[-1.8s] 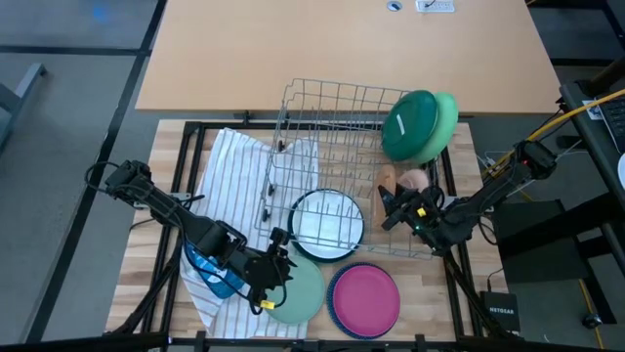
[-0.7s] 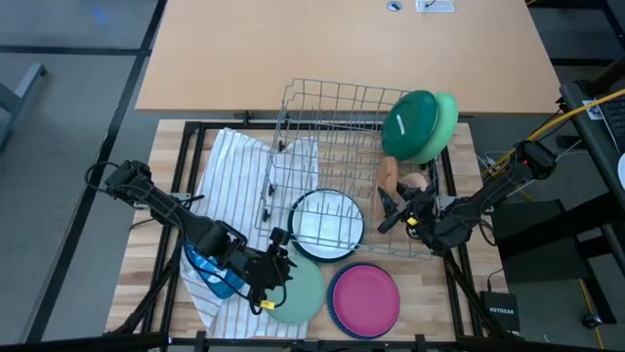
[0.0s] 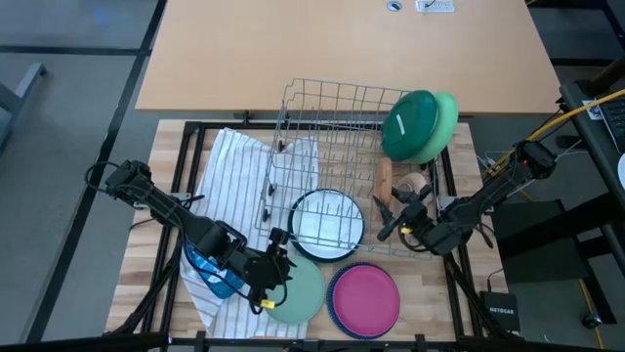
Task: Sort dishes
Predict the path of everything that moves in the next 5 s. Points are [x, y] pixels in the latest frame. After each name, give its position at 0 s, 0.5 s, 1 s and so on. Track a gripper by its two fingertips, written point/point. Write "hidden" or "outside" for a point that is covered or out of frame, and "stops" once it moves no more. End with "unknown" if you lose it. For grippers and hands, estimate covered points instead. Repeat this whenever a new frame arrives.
brown wooden plate: [384, 189] [386, 189] [383, 194] [381, 200] stops
robot's left gripper: [297, 266]/[293, 276] [296, 268]/[292, 278] [296, 268]/[292, 278] [299, 268]/[295, 277] [300, 270]/[297, 279] [301, 270]/[298, 279] [301, 270]/[298, 279] [302, 270]/[298, 279] [297, 281]/[293, 290] [293, 287]/[289, 296] [293, 287]/[289, 296]
robot's right gripper: [374, 195]/[384, 185] [378, 204]/[387, 193] [373, 218]/[379, 205] [373, 231]/[376, 217] [380, 233]/[381, 219] [384, 236]/[385, 222] [392, 233]/[392, 219] [404, 233]/[404, 218] [378, 260]/[379, 245] [340, 300]/[341, 285] [324, 327]/[319, 312]

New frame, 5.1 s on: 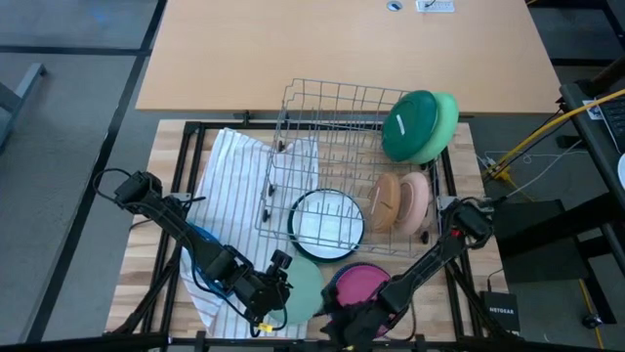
pale sage green plate: [292, 290] [292, 286] [292, 281] [290, 284] [285, 296] [305, 280] [357, 236] [380, 226] [375, 228] [359, 206] [336, 208]
robot's left gripper: [293, 287]/[289, 296] [291, 290]/[286, 299] [289, 292]/[284, 302] [284, 299]/[280, 309] [268, 313]/[263, 324] [249, 302]/[245, 314] [248, 295]/[246, 307] stops
robot's right gripper: [319, 327]/[314, 314] [314, 311]/[309, 298] [316, 306]/[314, 301] [306, 312]/[306, 311] [298, 327]/[298, 326] [313, 317]/[313, 317] [354, 279]/[354, 279] [371, 268]/[371, 267] [362, 262]/[363, 262] [342, 231]/[342, 231] [316, 233]/[316, 233]

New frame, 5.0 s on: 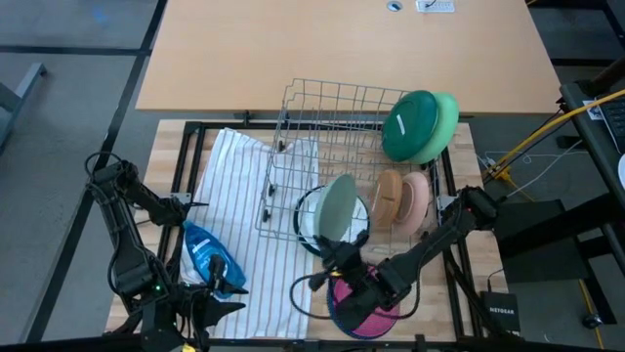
pale sage green plate: [336, 208] [291, 190] [279, 153] [340, 131] [372, 161] [374, 188] [368, 189] [362, 190] stops
robot's left gripper: [249, 293]/[246, 304] [249, 293]/[246, 304] [248, 293]/[246, 304] [251, 279]/[251, 290] [260, 258]/[261, 269] stops
robot's right gripper: [316, 233]/[316, 233] [275, 227]/[275, 226] [268, 187]/[268, 186] [353, 155]/[353, 155] [381, 183]/[381, 183] [374, 207]/[374, 207] [366, 205]/[366, 205] [362, 205]/[362, 205] [360, 208]/[361, 206] [359, 209]/[364, 203] [359, 210]/[365, 202]

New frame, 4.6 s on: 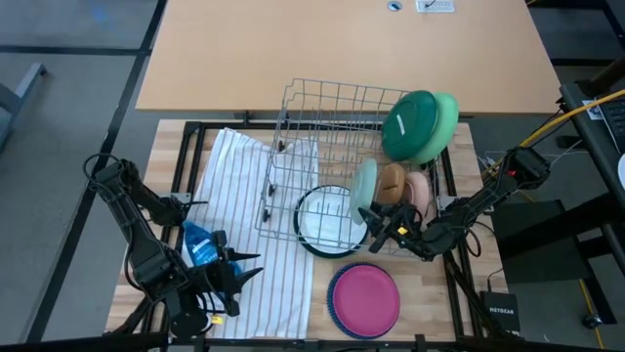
pale sage green plate: [363, 192] [363, 196] [363, 201] [362, 205] [364, 196] stops
robot's left gripper: [261, 255]/[264, 266] [261, 255]/[264, 266] [261, 255]/[264, 266] [261, 255]/[264, 266] [261, 255]/[264, 266] [262, 255]/[264, 266] [262, 255]/[264, 266] [277, 264]/[278, 275] [315, 313]/[309, 321] [336, 308]/[330, 313] [339, 298]/[333, 304]
robot's right gripper: [359, 209]/[365, 202] [360, 210]/[366, 202] [365, 220]/[369, 210] [365, 224]/[369, 213] [369, 216]/[374, 205] [370, 230]/[372, 218] [379, 230]/[380, 218] [377, 268]/[376, 256] [382, 310]/[380, 298] stops

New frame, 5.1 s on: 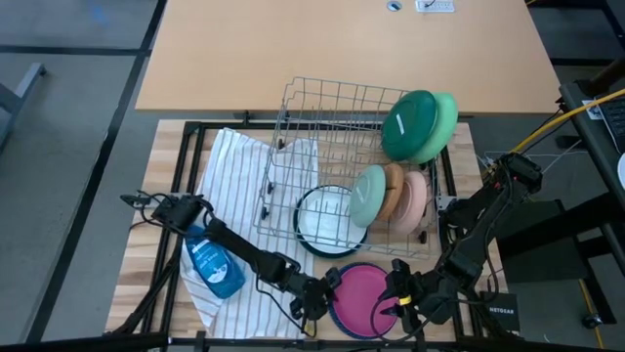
magenta plate: [365, 300] [365, 296] [364, 291] [362, 289] [358, 299] [351, 302] [344, 308] [342, 306] [340, 310] [335, 302] [329, 276]
robot's left gripper: [338, 300]/[332, 305] [339, 296]/[333, 301] [337, 299]/[334, 300] [335, 305]/[334, 305] [333, 319]/[333, 319] [322, 321]/[322, 321] [315, 323]/[315, 323] [311, 317]/[311, 317] [312, 314]/[312, 314] [315, 308]/[313, 310] [316, 283]/[305, 293]
robot's right gripper: [381, 313]/[379, 301] [380, 313]/[379, 300] [380, 313]/[379, 300] [380, 313]/[379, 300] [381, 314]/[378, 301] [381, 326]/[377, 313] [379, 327]/[375, 314] [372, 330]/[367, 316] [357, 323]/[353, 310] [351, 327]/[351, 325] [342, 317]/[342, 315]

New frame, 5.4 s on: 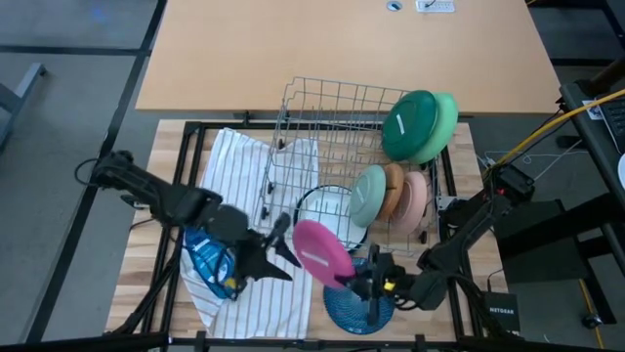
magenta plate: [323, 254] [334, 215] [347, 195] [352, 186] [350, 184] [343, 187] [337, 197] [334, 201] [332, 199] [330, 192] [328, 185]
light pink plate: [408, 202] [408, 202] [408, 202] [408, 202] [408, 202] [408, 202] [404, 201] [403, 201] [403, 201] [396, 204] [390, 206]
robot's left gripper: [301, 266]/[293, 277] [288, 257]/[283, 269] [282, 254]/[278, 266] stops
robot's right gripper: [335, 276]/[335, 274] [342, 238]/[342, 236] [355, 209]/[355, 208] [352, 194]/[353, 194] [349, 198]/[351, 197] [342, 198]/[343, 198] [334, 209]/[336, 208] [330, 204]/[334, 202] [327, 208]/[330, 207] [326, 199]/[327, 199] [328, 185]/[329, 186]

